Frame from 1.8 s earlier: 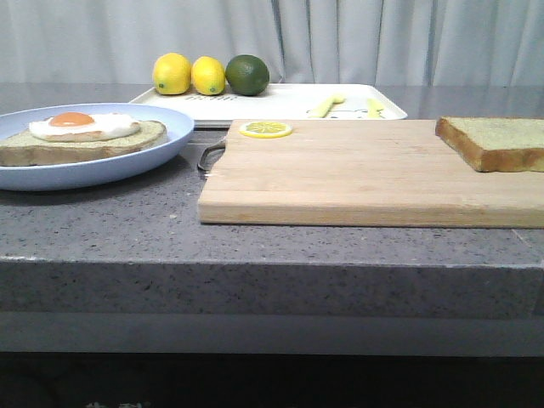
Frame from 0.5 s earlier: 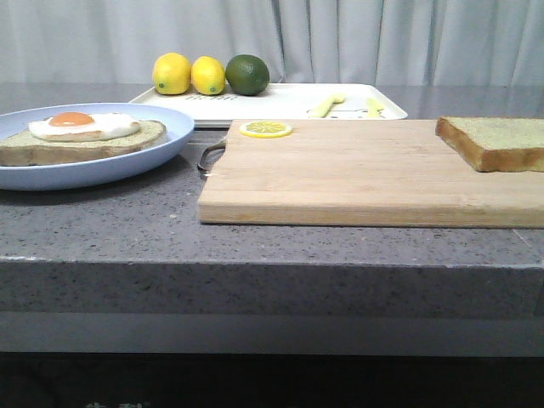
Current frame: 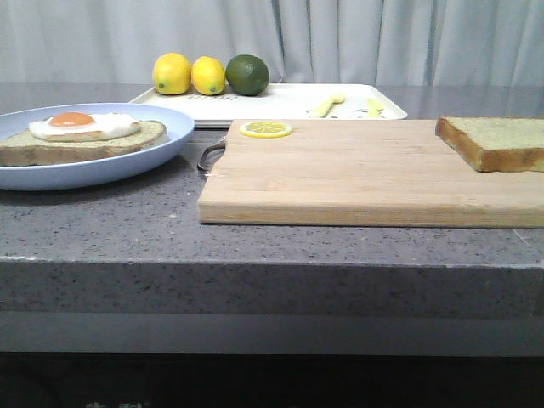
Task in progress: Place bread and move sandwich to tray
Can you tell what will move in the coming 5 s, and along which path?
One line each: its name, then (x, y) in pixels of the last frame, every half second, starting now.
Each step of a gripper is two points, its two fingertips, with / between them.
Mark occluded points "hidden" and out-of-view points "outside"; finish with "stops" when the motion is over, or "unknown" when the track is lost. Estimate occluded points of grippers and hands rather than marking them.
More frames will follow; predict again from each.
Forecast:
plain bread slice: (505, 143) (505, 143) (505, 143) (505, 143) (505, 143) (505, 143) (505, 143) (505, 143) (504, 142) (507, 109) (391, 17)

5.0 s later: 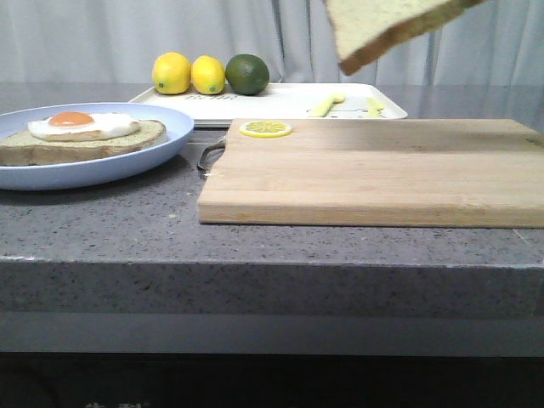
plain bread slice: (394, 17) (216, 22) (69, 38) (70, 94) (79, 103) (82, 106) (86, 110) (87, 110) (87, 110) (87, 110) (108, 98)
blue plate: (75, 147) (75, 147) (75, 147) (75, 147) (75, 147) (75, 147) (75, 147) (75, 147) (75, 147) (75, 147) (87, 131)
fried egg: (83, 127) (83, 127) (83, 127) (83, 127) (83, 127) (83, 127) (83, 127) (83, 127) (83, 127) (83, 127) (94, 115)
pale-crusted bread slice: (78, 145) (78, 145) (78, 145) (78, 145) (78, 145) (78, 145) (78, 145) (78, 145) (78, 145) (78, 145) (85, 131)
right gripper: outside outside outside (116, 43)/(139, 61) (130, 25)/(168, 58) outside outside outside outside outside outside

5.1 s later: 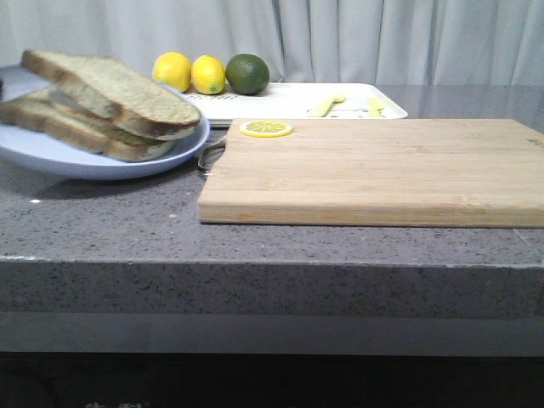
plain bread slice: (114, 94) (206, 12) (211, 54) (216, 73) stops
blue plate: (90, 127) (175, 38) (196, 82) (199, 98) stops
fried egg: (97, 111) (184, 21) (202, 67) (206, 86) stops
pale-crusted bread slice: (87, 127) (180, 36) (200, 80) (204, 95) stops
left gripper: outside (100, 26)/(85, 33) (131, 76)/(120, 85) (136, 65)/(112, 83) (114, 15)/(78, 35) outside outside outside outside outside outside

